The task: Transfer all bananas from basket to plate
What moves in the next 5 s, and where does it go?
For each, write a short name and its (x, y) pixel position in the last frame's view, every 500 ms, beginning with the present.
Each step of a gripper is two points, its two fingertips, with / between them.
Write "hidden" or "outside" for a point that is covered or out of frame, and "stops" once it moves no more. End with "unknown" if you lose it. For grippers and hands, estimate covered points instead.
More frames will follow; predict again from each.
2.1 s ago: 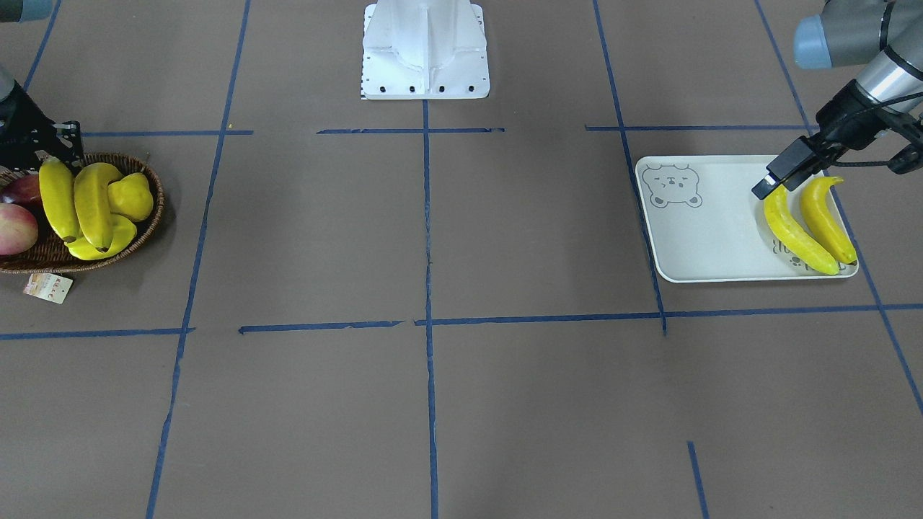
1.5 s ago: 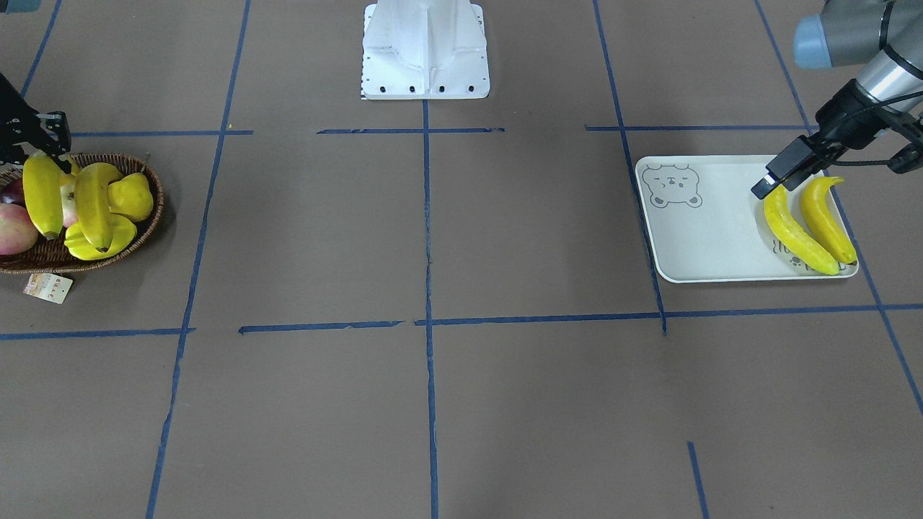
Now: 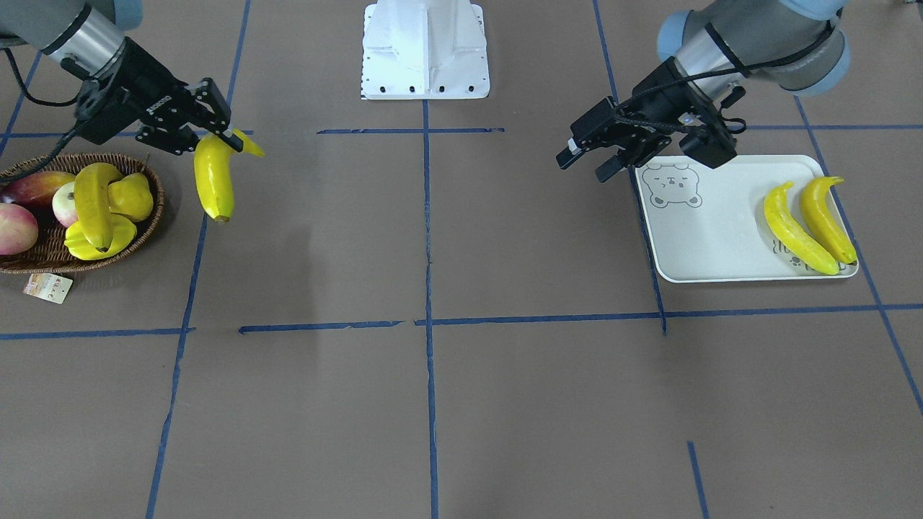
yellow banana: (215, 173) (321, 150) (384, 139) (419, 136) (451, 133) (451, 133) (451, 133) (467, 136) (524, 135) (614, 129) (673, 151)
robot's left gripper: (593, 180)/(557, 168) (525, 170)/(487, 157) (488, 164)/(447, 152) (464, 160)/(422, 148) (457, 162)/(417, 151) (447, 158)/(422, 151) (446, 160)/(429, 155) (458, 166)/(441, 163) (523, 172)/(507, 176) (644, 164)/(629, 175) (740, 159)/(725, 172)
robot's right gripper: (243, 149)/(225, 161) (358, 127)/(342, 140) (421, 111)/(404, 124) (460, 107)/(442, 119) (469, 105)/(451, 118) (469, 106)/(451, 118) (470, 105)/(451, 118) (471, 93)/(430, 123) (412, 106)/(368, 136) (307, 146)/(263, 169) (231, 180)/(180, 198)

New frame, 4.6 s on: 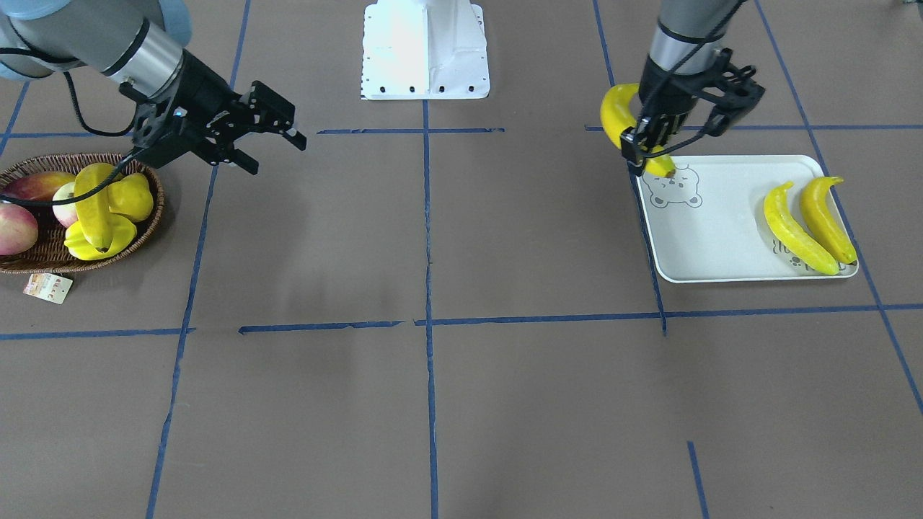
yellow banana: (630, 128) (683, 157) (736, 185) (776, 211) (769, 227) (772, 232) stops
robot's left gripper: (669, 161)/(654, 173) (749, 163)/(734, 176) (777, 202)/(765, 215) (798, 236)/(789, 247) (803, 240)/(791, 255) (812, 218)/(792, 243) (789, 199)/(765, 217) (780, 198)/(754, 214) (773, 197)/(747, 214) stops
robot's right gripper: (289, 153)/(245, 175) (218, 184)/(165, 202) (148, 179)/(90, 200) (123, 159)/(62, 180) (122, 158)/(60, 179) (106, 155)/(43, 177) (65, 139)/(2, 159) (96, 155)/(38, 170) (107, 167)/(56, 180) (120, 170)/(75, 182) (116, 174)/(81, 183)

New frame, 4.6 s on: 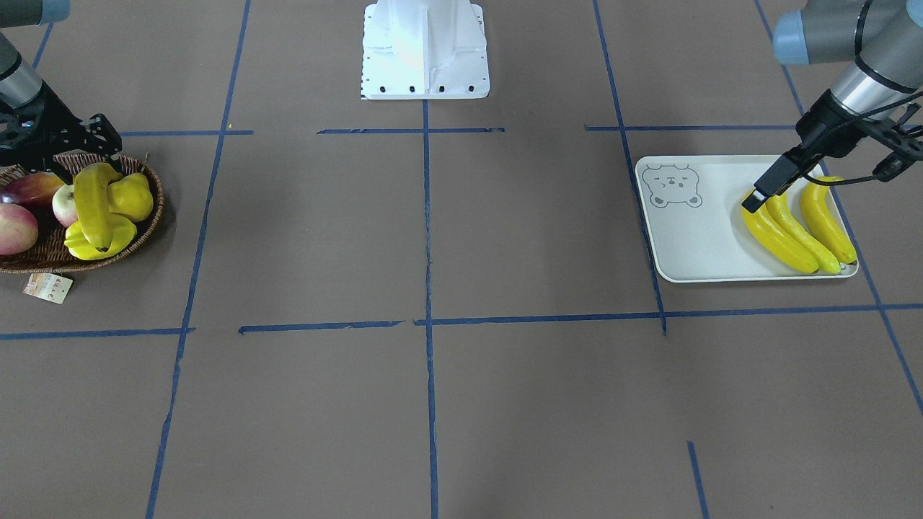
yellow banana: (94, 203) (92, 202) (89, 198) (85, 186) (135, 183) (214, 185) (298, 168) (382, 151) (450, 137) (455, 135) (460, 135)
robot's left gripper: (772, 195)/(746, 211) (772, 195)/(746, 212) (770, 196)/(744, 212) (752, 197)/(724, 210) (702, 195)/(669, 199) (619, 179)/(582, 173) (557, 166)/(516, 154) (491, 152)/(446, 133) (467, 150)/(421, 132) (455, 158)/(424, 146) (449, 157)/(433, 151)
robot's right gripper: (119, 171)/(76, 182) (116, 174)/(82, 183) (110, 170)/(87, 177) (109, 154)/(87, 162) (164, 163)/(145, 174) (258, 154)/(241, 165) (353, 130)/(337, 143) (433, 104)/(418, 118) (471, 104)/(455, 118) (477, 101)/(460, 116) (478, 96)/(455, 117)

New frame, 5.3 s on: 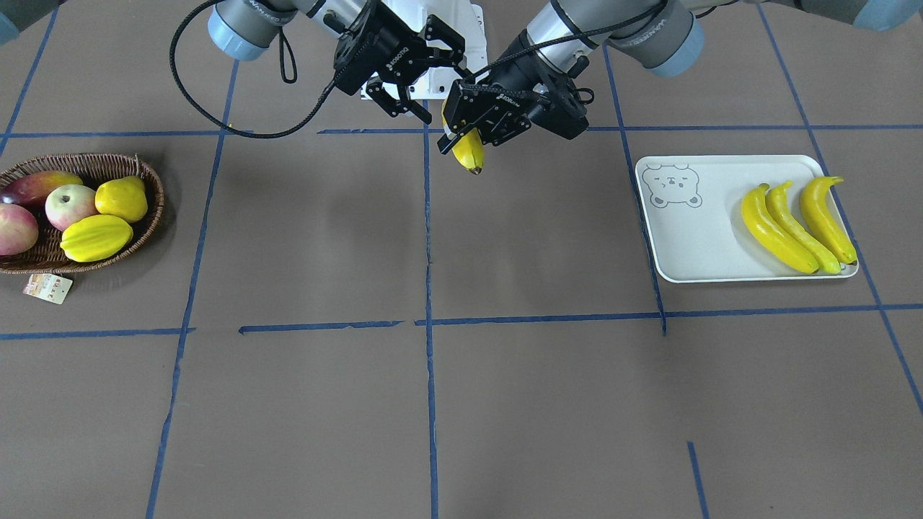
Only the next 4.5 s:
yellow banana: (463, 137) (551, 152) (638, 167) (705, 189) (751, 220) (752, 230) (743, 237) stops
robot's left gripper: (455, 158)/(439, 153) (519, 179)/(504, 180) (639, 195)/(626, 203) (738, 216)/(729, 228) (771, 241)/(764, 252) (787, 235)/(773, 254) (857, 193)/(820, 209) outside/(878, 153) outside/(912, 120) outside/(922, 125)
robot's right gripper: (474, 86)/(435, 120) (403, 123)/(358, 150) (279, 176)/(229, 196) (130, 188)/(74, 211) (52, 182)/outside (35, 178)/outside outside outside outside outside

